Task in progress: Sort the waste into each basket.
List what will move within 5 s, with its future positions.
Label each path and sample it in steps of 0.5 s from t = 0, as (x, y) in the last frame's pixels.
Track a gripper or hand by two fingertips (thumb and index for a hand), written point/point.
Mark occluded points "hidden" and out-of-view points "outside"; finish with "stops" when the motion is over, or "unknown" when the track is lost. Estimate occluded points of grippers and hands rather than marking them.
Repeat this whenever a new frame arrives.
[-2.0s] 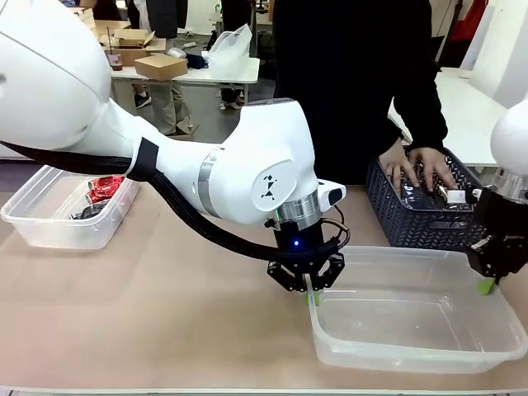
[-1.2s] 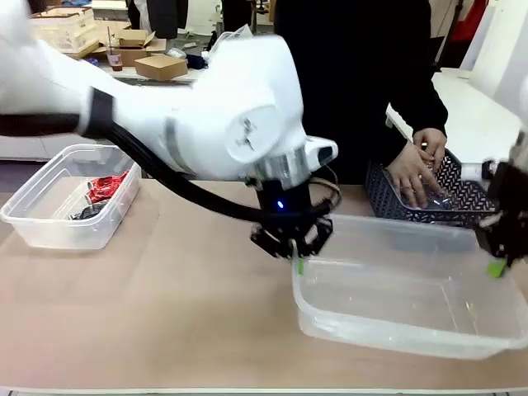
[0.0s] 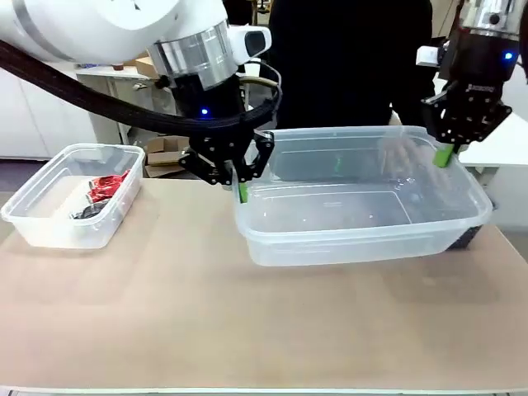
large clear plastic bin: (360, 196) (311, 165) (286, 177) (279, 185) (278, 188) stops
clear bottle with black neck ring: (433, 198) (435, 196) (433, 195) (433, 195) (431, 191) (379, 155) (314, 113) (258, 97) (258, 144) (258, 183) (259, 190)
hand on the left: (414, 157)/(412, 180) (396, 160)/(394, 179) (409, 172)/(409, 192) (416, 175)/(420, 195) (419, 172)/(428, 194) (373, 137)/(370, 157) (315, 94)/(296, 112) (280, 82)/(247, 92) (307, 72)/(294, 86) (328, 66)/(330, 85) (324, 78)/(320, 101)
hand on the right: outside (412, 152)/(436, 179) (414, 168)/(441, 178) (408, 161)/(441, 174) (407, 155)/(436, 180) (400, 159)/(427, 184) (392, 164)/(418, 187) (386, 166)/(410, 185) outside outside outside
robot's left gripper: (245, 199)/(242, 200) (223, 168)/(220, 168) (189, 180)/(187, 181) (180, 192)/(178, 193) stops
robot's right gripper: (443, 166)/(438, 166) (407, 151)/(402, 150) (359, 144)/(355, 143) (366, 157)/(361, 156) stops

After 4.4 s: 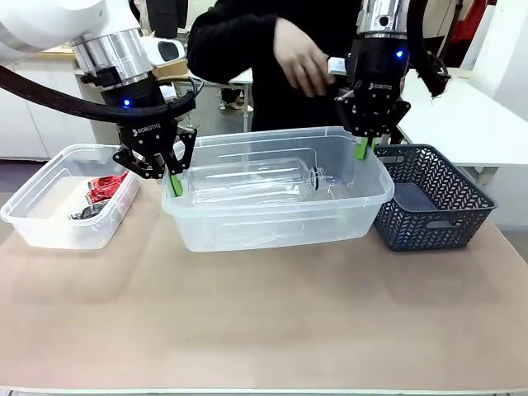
large clear plastic bin: (277, 189) (277, 189) (277, 189) (277, 189) (277, 189) (277, 189) (277, 189) (277, 179) (274, 132) (280, 131) (280, 130)
clear bottle with black neck ring: (257, 181) (259, 189) (260, 196) (261, 202) (261, 202) (261, 202) (261, 202) (261, 193) (260, 145) (266, 147) (266, 146)
water bottle with blue cap: hidden hidden hidden (310, 113) (288, 130) (278, 178) (277, 188) (277, 180) (275, 133) stops
clear plastic cup: hidden hidden hidden (215, 180) (215, 180) (215, 180) (215, 180) (217, 170) (224, 123) (232, 124) (231, 123)
hand on the left: (328, 64)/(332, 82) (325, 76)/(322, 98) (321, 88)/(312, 115) (313, 102)/(301, 131) (287, 124)/(281, 145) (275, 113)/(280, 123) (233, 112)/(255, 135) (195, 110)/(230, 147) (203, 92)/(228, 123) (217, 84)/(234, 124) (216, 82)/(233, 123)
hand on the right: outside outside outside (317, 97)/(318, 123) outside (332, 116)/(334, 130) (332, 113)/(321, 145) (333, 108)/(311, 156) (339, 92)/(323, 130) (336, 83)/(319, 129) (335, 82)/(318, 129)
robot's left gripper: (180, 194)/(178, 195) (180, 194)/(178, 195) (180, 194)/(178, 195) (180, 194)/(178, 195) (180, 194)/(178, 195) (180, 194)/(178, 195) (180, 194)/(178, 195) (181, 194)/(179, 194) (194, 133)/(192, 134) (206, 132)/(204, 133) (203, 130)/(201, 130)
robot's right gripper: (364, 159)/(360, 159) (364, 159)/(360, 159) (364, 159)/(360, 159) (364, 159)/(360, 159) (364, 159)/(360, 159) (364, 159)/(360, 159) (364, 159)/(360, 159) (364, 160)/(360, 160) (358, 116)/(354, 116) (355, 116)/(351, 115) (354, 114)/(350, 113)

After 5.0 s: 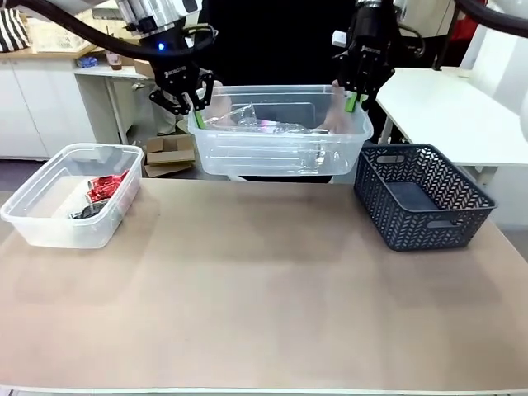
large clear plastic bin: (280, 130) (280, 132) (280, 133) (280, 134) (280, 134) (279, 134) (277, 135) (264, 145) (228, 166) (192, 186) (171, 199)
clear bottle with black neck ring: (266, 146) (266, 147) (266, 147) (266, 148) (266, 148) (265, 148) (264, 149) (252, 156) (217, 169) (182, 183) (161, 191)
water bottle with blue cap: (276, 134) (276, 134) (276, 135) (276, 135) (276, 135) (274, 135) (272, 136) (262, 145) (235, 164) (207, 183) (191, 195)
clear plastic cup: (231, 123) (232, 124) (233, 125) (233, 125) (233, 125) (232, 125) (231, 127) (228, 134) (215, 146) (202, 158) (194, 166)
hand on the left: (216, 82)/(233, 123) (214, 83)/(234, 123) (212, 84)/(234, 124) (210, 84)/(234, 124) (209, 85)/(234, 124) (208, 85)/(233, 125) (210, 86)/(232, 126) (213, 97)/(230, 131) (204, 115)/(220, 138) (195, 134)/(209, 146) (190, 145)/(203, 150)
hand on the right: (335, 82)/(318, 129) (337, 83)/(318, 129) (338, 83)/(318, 130) (340, 84)/(318, 131) (341, 84)/(318, 131) (338, 85)/(316, 131) (333, 88)/(314, 133) (332, 103)/(317, 142) (328, 131)/(321, 158) (324, 159)/(325, 174) (323, 177)/(329, 184)
robot's left gripper: (203, 130)/(201, 130) (203, 130)/(201, 131) (220, 123)/(190, 132) (221, 116)/(189, 126) (221, 97)/(179, 111) (222, 102)/(180, 116) (223, 100)/(181, 114) (183, 72)/(130, 92) (138, 153)/(81, 170) (139, 153)/(83, 171) (65, 135)/(39, 184)
robot's right gripper: (354, 114)/(350, 113) (354, 114)/(350, 113) (367, 107)/(339, 101) (368, 104)/(336, 97) (380, 95)/(340, 87) (378, 99)/(339, 91) (379, 98)/(339, 91) (435, 80)/(382, 75) (475, 174)/(410, 169) (476, 178)/(411, 173) (464, 199)/(422, 164)

